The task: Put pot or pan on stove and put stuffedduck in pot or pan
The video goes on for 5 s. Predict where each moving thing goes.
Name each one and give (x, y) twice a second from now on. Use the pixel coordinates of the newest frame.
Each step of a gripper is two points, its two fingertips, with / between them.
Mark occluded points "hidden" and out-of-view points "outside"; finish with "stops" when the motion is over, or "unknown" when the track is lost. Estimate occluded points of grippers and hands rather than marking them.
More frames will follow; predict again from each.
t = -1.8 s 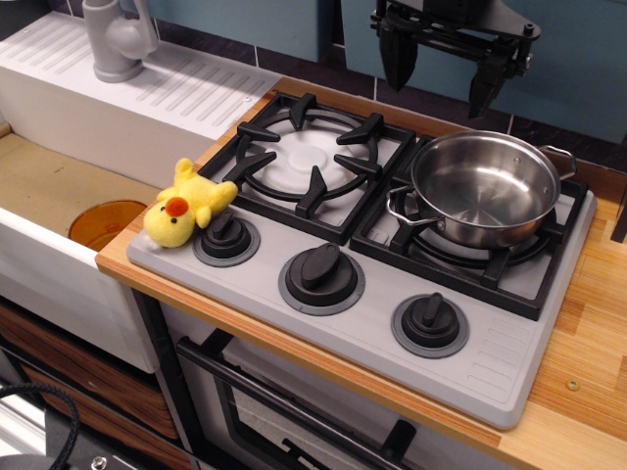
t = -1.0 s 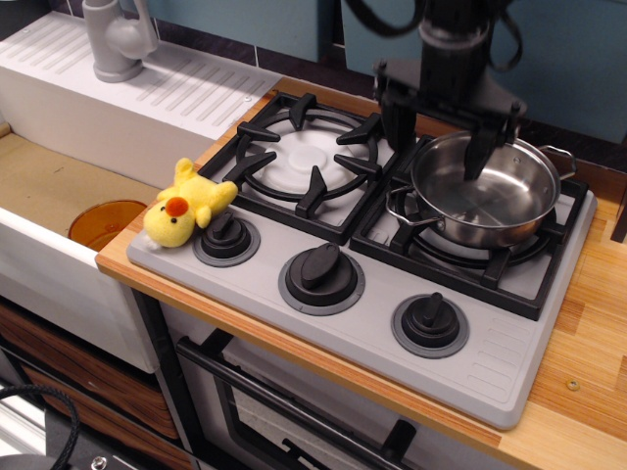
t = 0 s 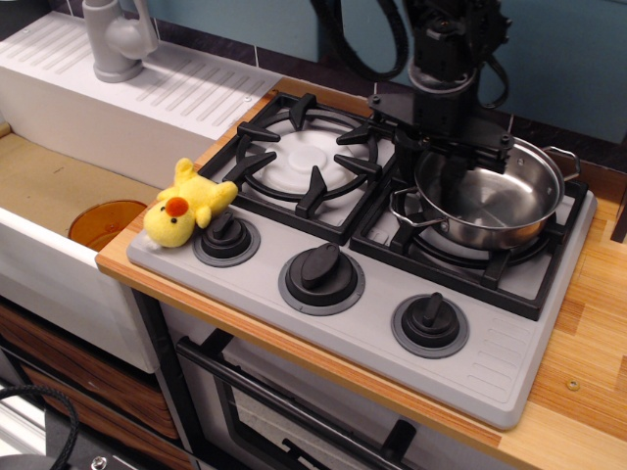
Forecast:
silver two-handled pot: (488, 191) (493, 186) (482, 169) (434, 123) (374, 79) (337, 88) (305, 113) (306, 124) stops
black gripper: (407, 180)/(446, 197) (415, 176)/(433, 184) (408, 145)/(426, 153) (365, 98)/(383, 106) (313, 59)/(328, 67) (280, 72)/(295, 79) (249, 99)/(264, 106) (247, 99)/(281, 114) (244, 66)/(299, 86) (242, 11)/(301, 22) (226, 5)/(282, 32)

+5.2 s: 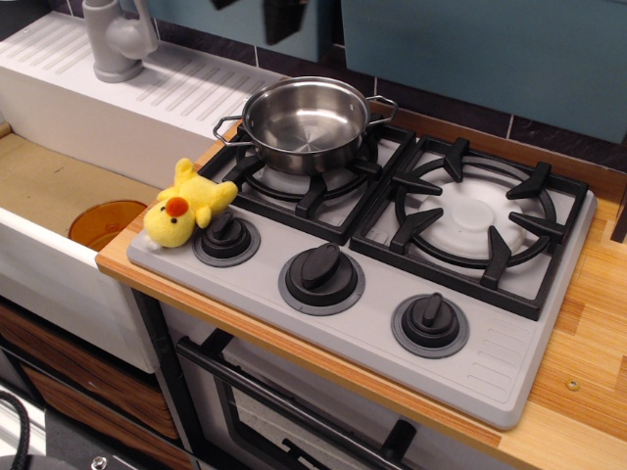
yellow stuffed duck: (187, 205) (187, 205) (187, 205) (188, 207) (188, 210) (188, 209) (188, 206) (181, 135) (199, 95) (252, 101) (289, 109)
black gripper: (218, 8)/(272, 44) (180, 64)/(236, 104) (156, 119)/(215, 157) (158, 151)/(209, 183) (160, 182)/(204, 209) (166, 195)/(202, 217) (174, 195)/(203, 212) (166, 122)/(197, 142) (182, 82)/(215, 102) (231, 90)/(267, 108) (250, 87)/(292, 107)

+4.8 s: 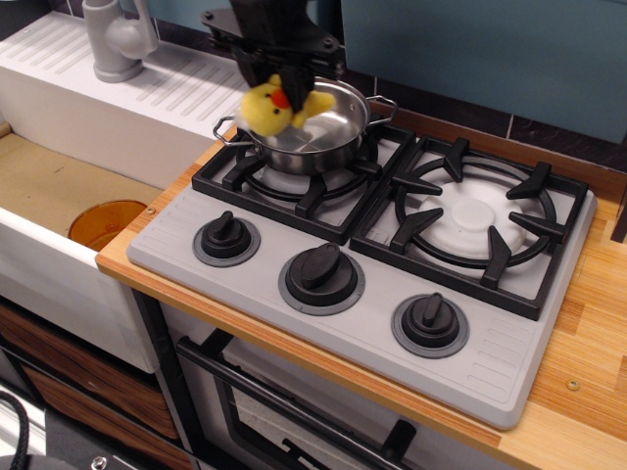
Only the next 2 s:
yellow stuffed duck: (282, 106) (299, 114) (316, 123) (322, 126) (322, 126)
black gripper: (260, 94)/(297, 113) (234, 77)/(286, 100) (209, 61)/(275, 86) (198, 46)/(269, 72) (196, 33)/(265, 58)

